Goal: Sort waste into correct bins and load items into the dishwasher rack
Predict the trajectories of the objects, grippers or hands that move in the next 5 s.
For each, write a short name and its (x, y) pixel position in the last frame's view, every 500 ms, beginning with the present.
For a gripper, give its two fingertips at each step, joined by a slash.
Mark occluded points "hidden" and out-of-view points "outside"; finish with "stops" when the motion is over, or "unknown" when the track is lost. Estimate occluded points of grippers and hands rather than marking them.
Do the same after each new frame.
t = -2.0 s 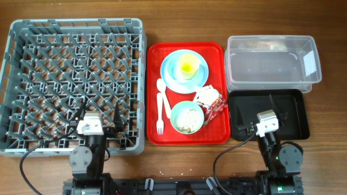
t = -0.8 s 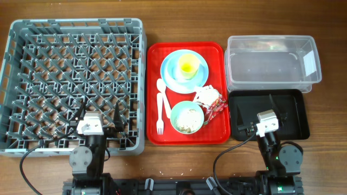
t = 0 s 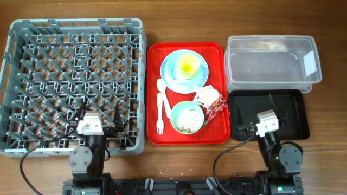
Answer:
robot's left gripper: (86, 103)/(116, 103) (86, 103)/(116, 103) (86, 103)/(116, 103) (86, 103)/(116, 103) (86, 103)/(116, 103) (86, 103)/(116, 103) (86, 102)/(117, 103) (99, 90)/(131, 105) (132, 70)/(133, 70) (162, 91)/(173, 91) (161, 112)/(164, 111)

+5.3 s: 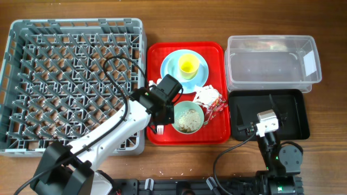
white plastic fork: (160, 114) (160, 114) (160, 114) hidden hidden hidden hidden (129, 119) stops
robot's left gripper: (160, 118)/(163, 118) (155, 124)/(160, 123) (155, 124)/(162, 123) (159, 123)/(161, 123) (158, 123)/(158, 123) (139, 90)/(139, 90) (128, 93)/(130, 93) (126, 94)/(134, 92) (149, 89)/(158, 87) (165, 93)/(169, 91) (165, 97)/(167, 97)

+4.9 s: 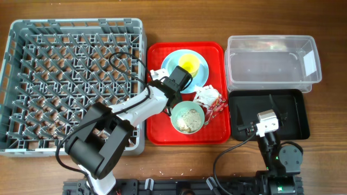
white plastic spoon: hidden (162, 93) (130, 93) (123, 102) (118, 107) stops
robot's left gripper: (164, 98)/(168, 96) (160, 88)/(160, 88) (124, 86)/(125, 86) (114, 94)/(114, 94) (115, 104)/(117, 104) (112, 102)/(120, 102) (110, 92)/(112, 91) (117, 80)/(121, 78) (80, 92)/(101, 81) (53, 128)/(83, 107) (53, 128)/(82, 107)
robot's right gripper: (238, 105)/(268, 96) (238, 105)/(268, 96) (238, 105)/(268, 96) (238, 105)/(268, 96) (238, 105)/(268, 96) (238, 105)/(268, 96) (238, 105)/(268, 96) (238, 105)/(268, 96) (238, 105)/(268, 96) (238, 105)/(268, 96) (222, 116)/(248, 98)

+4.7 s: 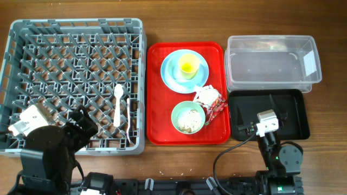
red snack wrapper: (215, 109) (215, 109) (215, 109) (215, 109) (215, 109) (215, 109) (215, 110) hidden hidden hidden (258, 71)
robot's right gripper: (238, 105)/(268, 96) (218, 122)/(240, 102) (217, 122)/(226, 100) (237, 118)/(243, 124) (213, 104)/(220, 107) (209, 112)/(216, 115) (212, 112)/(216, 114) (214, 98)/(214, 98) (249, 72)/(250, 72) (263, 59)/(284, 77) (196, 84)/(214, 87)

